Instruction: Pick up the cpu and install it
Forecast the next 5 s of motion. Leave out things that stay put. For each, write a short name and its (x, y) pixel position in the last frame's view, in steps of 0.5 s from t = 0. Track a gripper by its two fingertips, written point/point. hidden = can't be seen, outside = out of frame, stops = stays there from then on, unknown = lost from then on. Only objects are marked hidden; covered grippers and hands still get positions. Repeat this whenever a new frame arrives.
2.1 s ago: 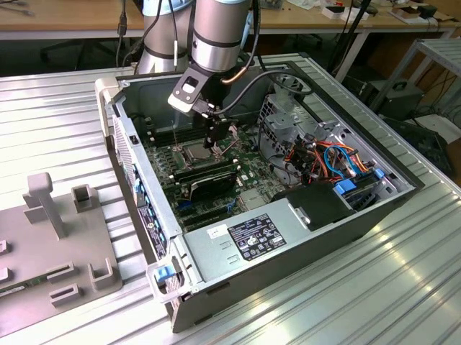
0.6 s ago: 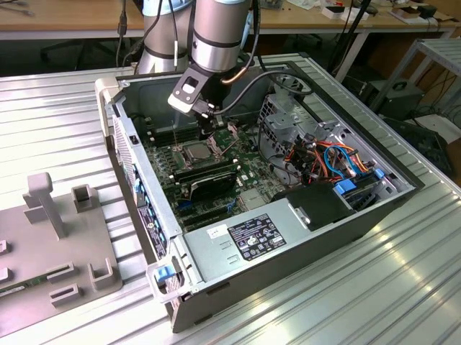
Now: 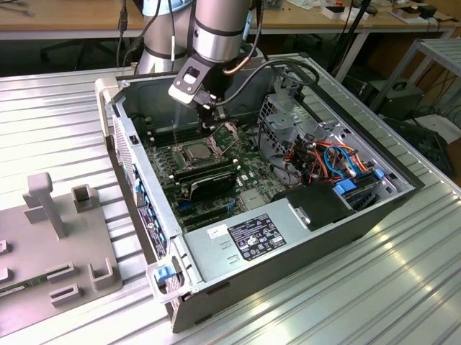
gripper: (204, 132)/(204, 132) (205, 131)/(205, 131) (213, 130)/(213, 129) (218, 129)/(218, 128) (223, 128)/(223, 127) (223, 127)/(223, 127) (229, 126)/(228, 126) (234, 125)/(234, 125) (240, 124)/(240, 124) stops

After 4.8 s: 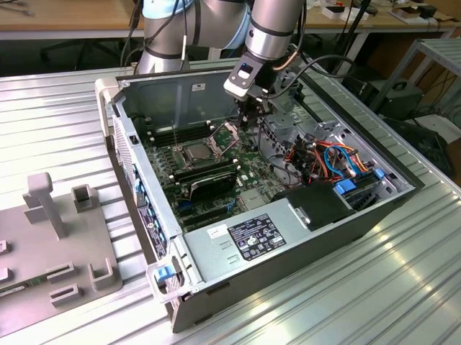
metal CPU socket load plate: (223, 139) (223, 139) (223, 139) (223, 139) (217, 143) (211, 146) (204, 149) (198, 152) stops
gripper: (242, 125)/(242, 125) (242, 127)/(242, 127) (240, 131)/(240, 131) (240, 132)/(240, 131) (235, 132)/(235, 132) (227, 134)/(227, 134) (219, 136)/(218, 136) (214, 137)/(214, 137) (211, 138)/(211, 138) (204, 141)/(204, 141) (198, 143)/(198, 143)

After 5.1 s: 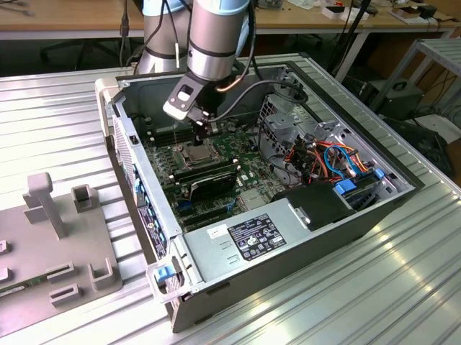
gripper: (197, 144)/(197, 143) (193, 146)/(193, 145) (190, 147)/(190, 147) (188, 148)/(188, 148) (187, 149)/(187, 149) (187, 150)/(186, 150) stops

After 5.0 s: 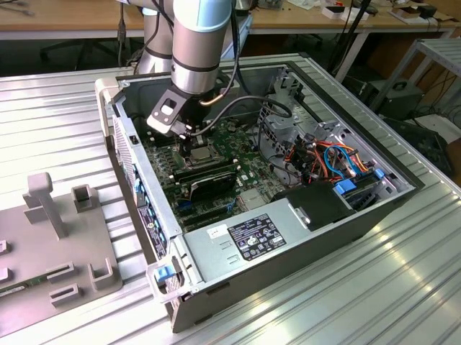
gripper: (185, 153)/(185, 153) (185, 155)/(185, 154) (185, 155)/(185, 155) (185, 155)/(185, 155) (185, 155)/(185, 155) (185, 153)/(185, 152) (186, 149)/(186, 149) (186, 147)/(186, 147) (186, 146)/(186, 146) stops

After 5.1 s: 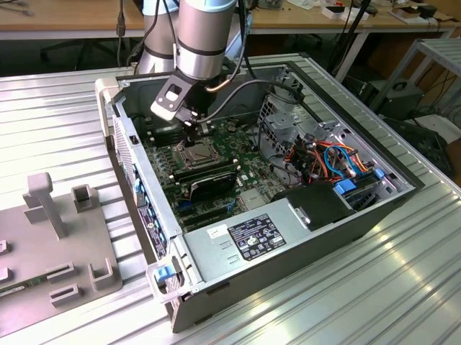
gripper: (190, 144)/(190, 144) (197, 143)/(197, 142) stops

